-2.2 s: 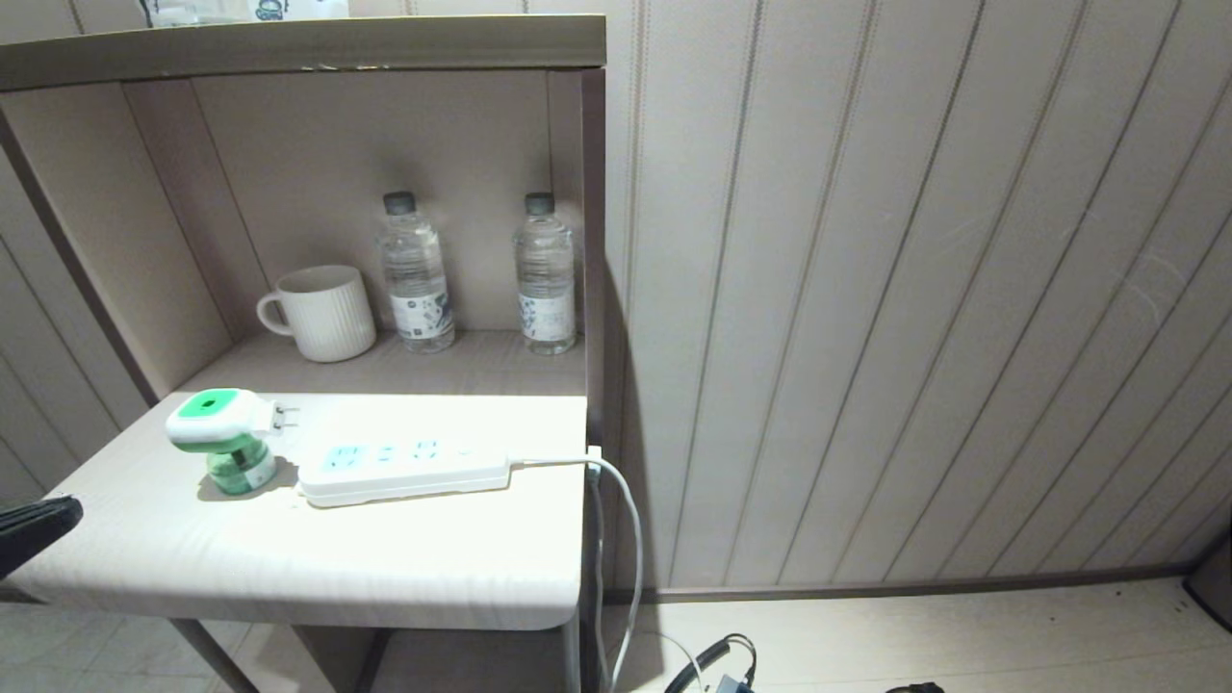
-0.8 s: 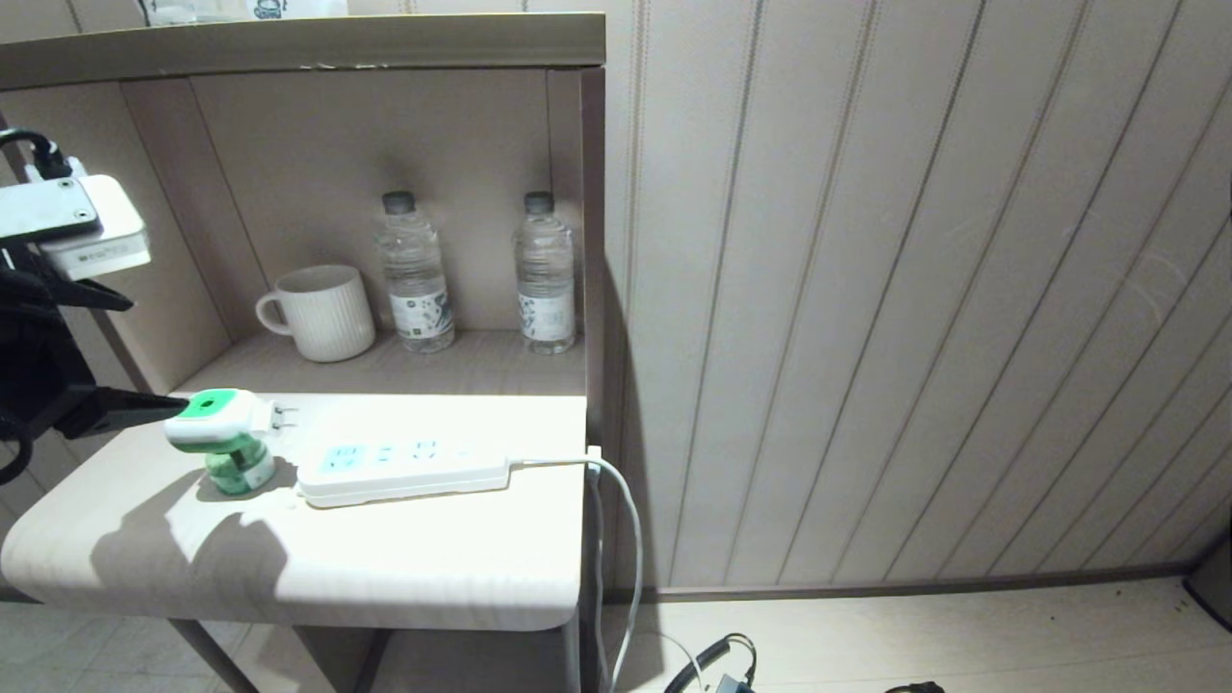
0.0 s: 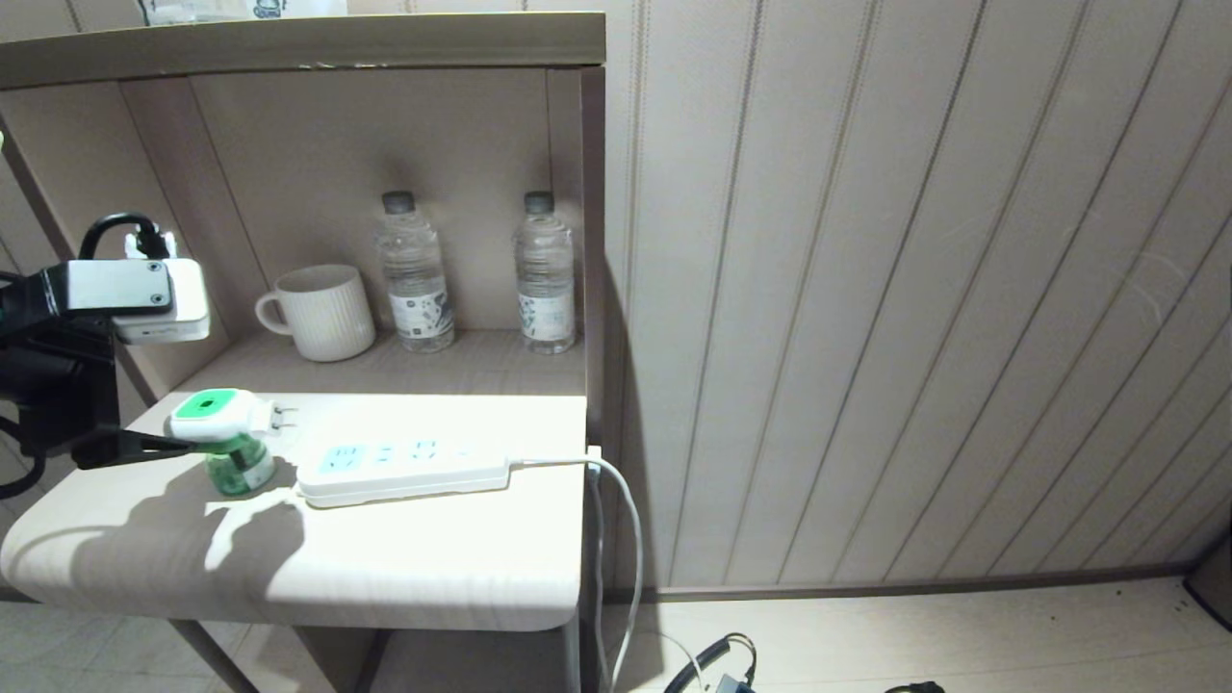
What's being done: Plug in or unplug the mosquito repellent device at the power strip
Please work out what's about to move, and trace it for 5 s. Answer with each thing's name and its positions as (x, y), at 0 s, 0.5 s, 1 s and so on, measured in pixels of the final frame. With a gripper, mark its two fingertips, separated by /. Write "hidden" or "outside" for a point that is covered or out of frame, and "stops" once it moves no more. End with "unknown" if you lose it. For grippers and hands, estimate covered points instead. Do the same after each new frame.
green and white mosquito repellent device: (229, 437) (232, 434) (235, 431) (237, 429) (240, 425) (245, 421) stops
robot's left gripper: (183, 323)/(200, 439) (215, 329)/(226, 446) (229, 320)/(242, 433) (251, 316)/(262, 429) (263, 300)/(277, 410) (283, 292)/(298, 399) (293, 282)/(310, 385) (298, 276)/(317, 376) (302, 275)/(322, 373) (294, 270)/(316, 367) (291, 270)/(313, 365)

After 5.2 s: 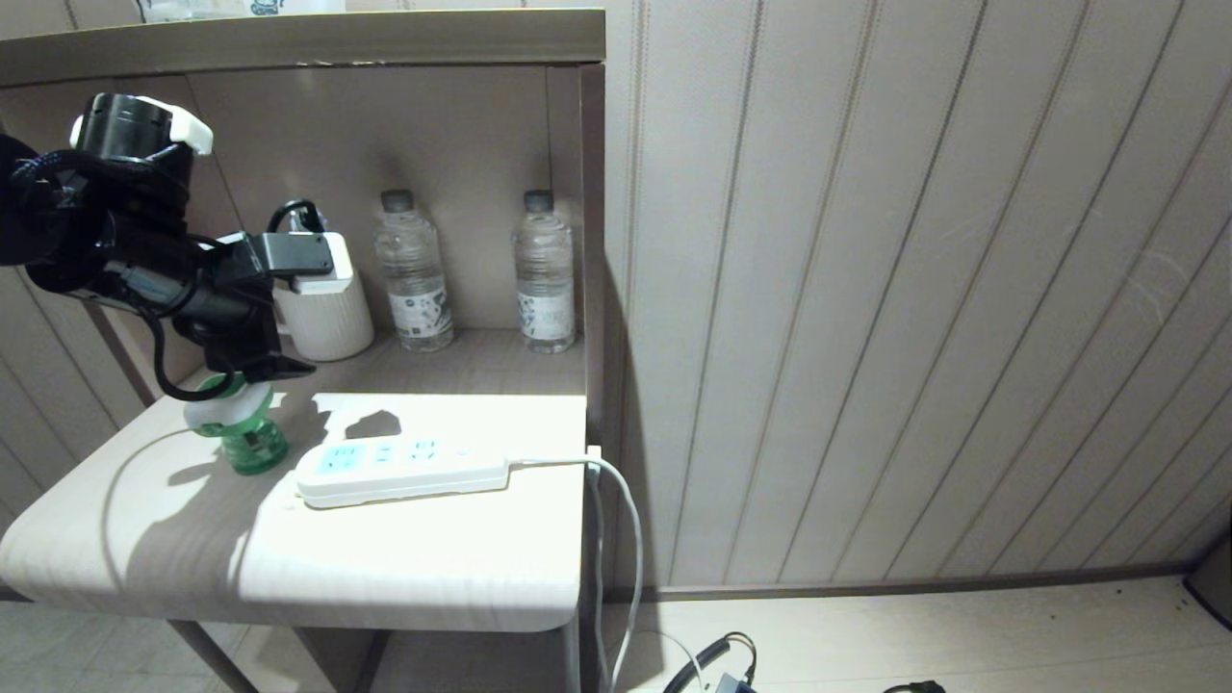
robot's left gripper: (288, 270)/(311, 365) (298, 266)/(322, 360) (306, 270)/(357, 353) (249, 310)/(346, 335) (137, 302)/(265, 291) (147, 351)/(270, 335) (195, 372)/(307, 359) (214, 376)/(321, 364) (227, 366)/(331, 355) stops

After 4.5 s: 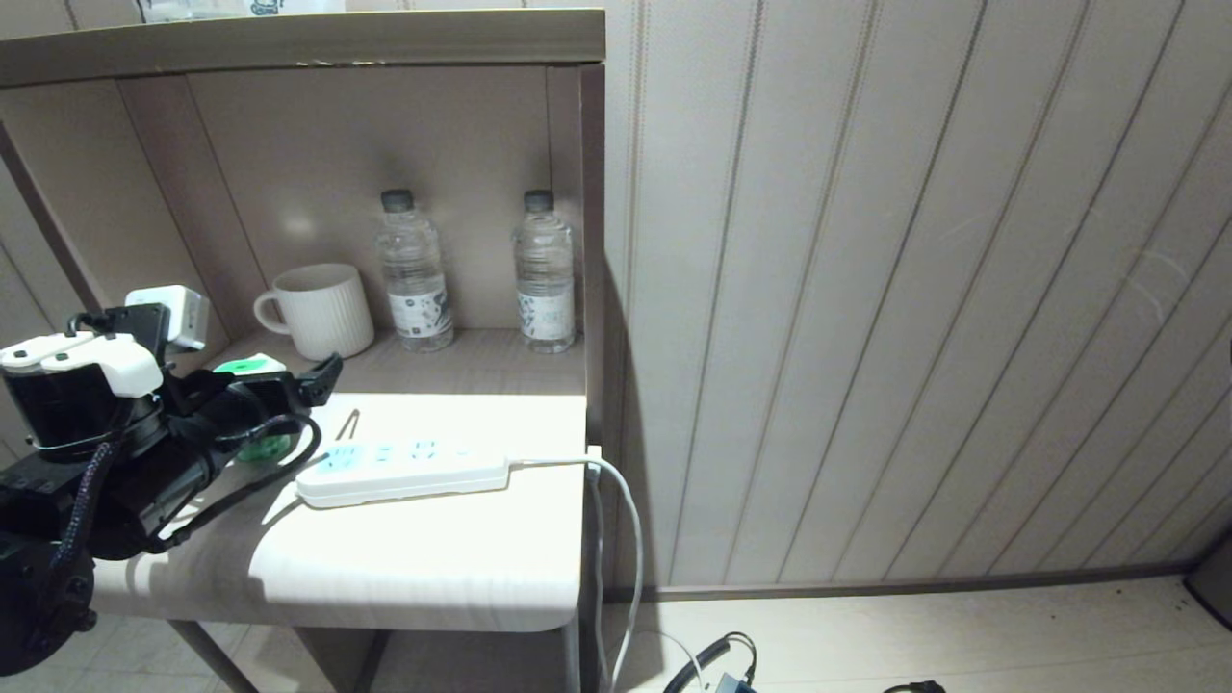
green and white mosquito repellent device: (256, 404) (253, 404) (255, 403) (244, 396) (180, 389) (83, 379) (61, 400) (140, 405) (191, 405) (186, 411) (171, 410)
robot's left gripper: (239, 367)/(340, 356) (232, 369)/(333, 357) (253, 365)/(309, 358) (246, 360)/(302, 354) (204, 341)/(267, 335) (95, 318)/(178, 316) (88, 357)/(172, 354) (174, 388)/(249, 380) (238, 384)/(309, 373) (226, 388)/(299, 376) (217, 388)/(291, 375)

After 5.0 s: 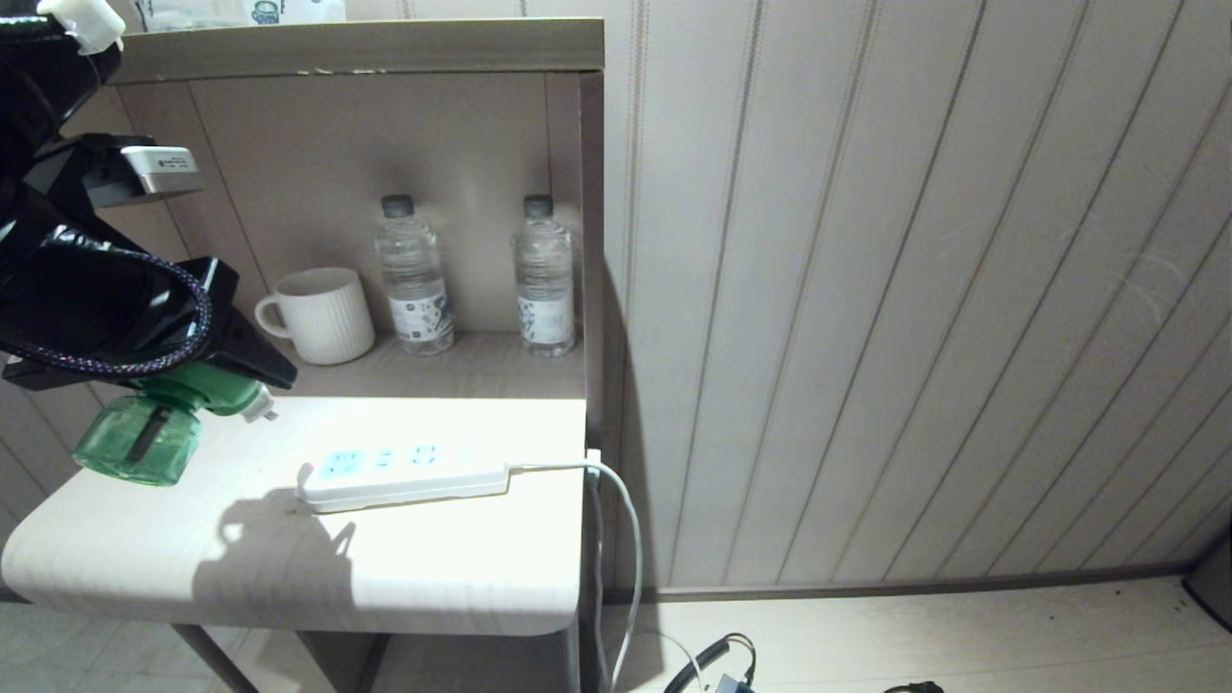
green and white mosquito repellent device: (171, 410) (210, 420) (300, 447) (353, 470) (356, 478) (356, 475) (367, 478) (374, 481) (374, 492) (375, 503) (375, 514)
white power strip: (404, 474) (420, 523) (429, 541) (433, 551) stops
robot's left gripper: (217, 388)/(291, 375) (247, 399)/(319, 388) (322, 434)/(389, 420) (367, 463)/(430, 446) (355, 472)/(415, 454) (355, 476)/(409, 459) (348, 480)/(402, 457) (365, 491)/(417, 459) (361, 516)/(413, 482) (352, 518)/(404, 483) (351, 530)/(402, 493)

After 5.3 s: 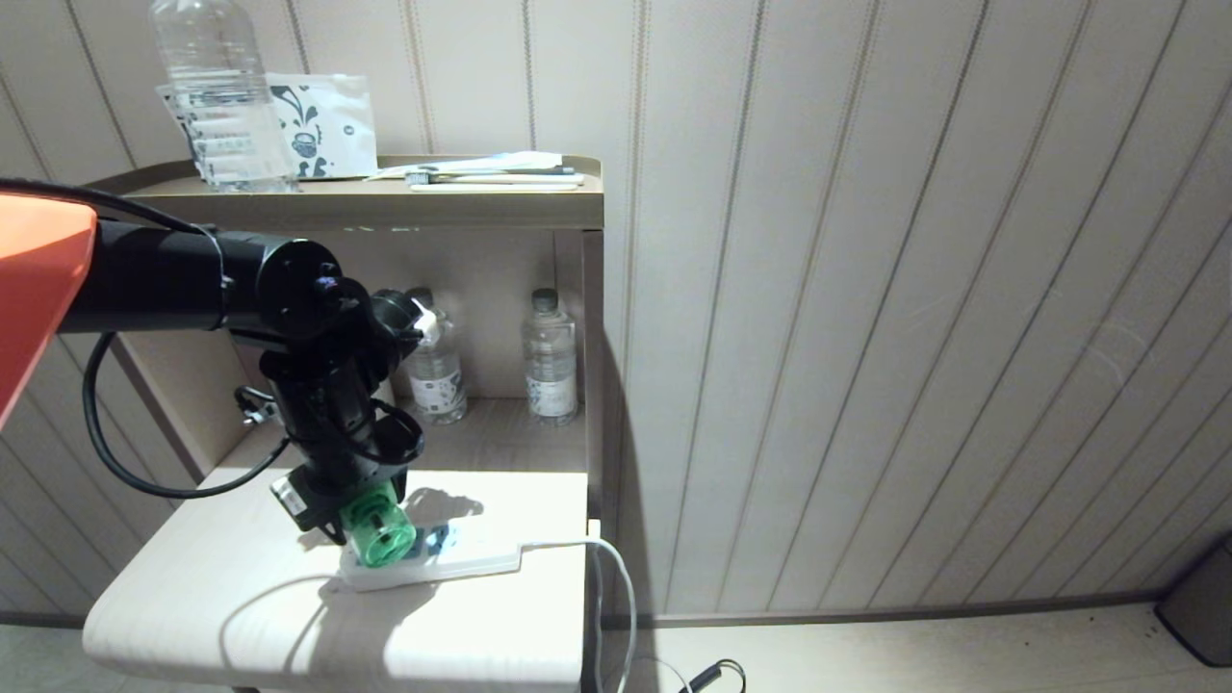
robot's left gripper: (351, 535)/(402, 498) (362, 532)/(412, 495) (367, 542)/(416, 505) (371, 543)/(419, 506) (370, 547)/(418, 512) (367, 549)/(414, 515) (368, 552)/(416, 519) (363, 547)/(427, 502) (351, 545)/(431, 489) stops

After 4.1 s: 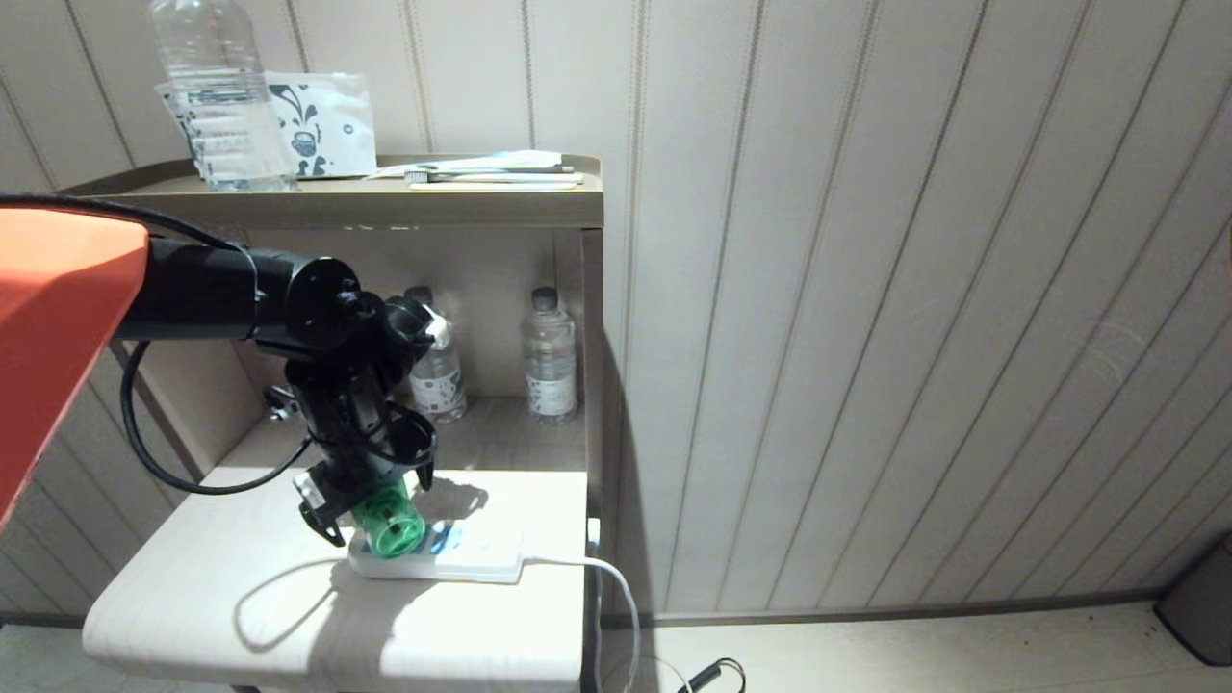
robot's left gripper: (349, 542)/(431, 485) (333, 535)/(424, 473) (340, 542)/(431, 481) (343, 551)/(434, 491) (344, 542)/(436, 482) (308, 499)/(411, 439) (279, 462)/(400, 394) (76, 467)/(171, 431) outside outside outside

